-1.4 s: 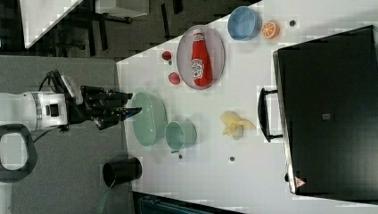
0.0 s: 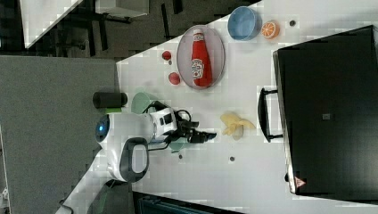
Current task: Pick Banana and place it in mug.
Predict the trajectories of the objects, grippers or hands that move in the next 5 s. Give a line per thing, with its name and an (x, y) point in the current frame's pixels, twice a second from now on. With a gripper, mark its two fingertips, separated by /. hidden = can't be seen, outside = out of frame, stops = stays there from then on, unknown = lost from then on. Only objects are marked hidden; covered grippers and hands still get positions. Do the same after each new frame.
yellow plush peeled banana: (236, 124) (236, 124) (230, 123) (221, 121) (203, 120) (134, 123) (141, 126) (158, 129) (176, 132) stops
black robot gripper: (199, 124)/(216, 135) (213, 126)/(224, 125) (214, 126)/(223, 122) (210, 127)/(218, 123) (196, 127)/(203, 125) (126, 127)/(135, 130) (130, 129)/(140, 135) (143, 130)/(155, 139) (157, 132)/(170, 144) (140, 128)/(153, 146) (116, 123)/(129, 147)

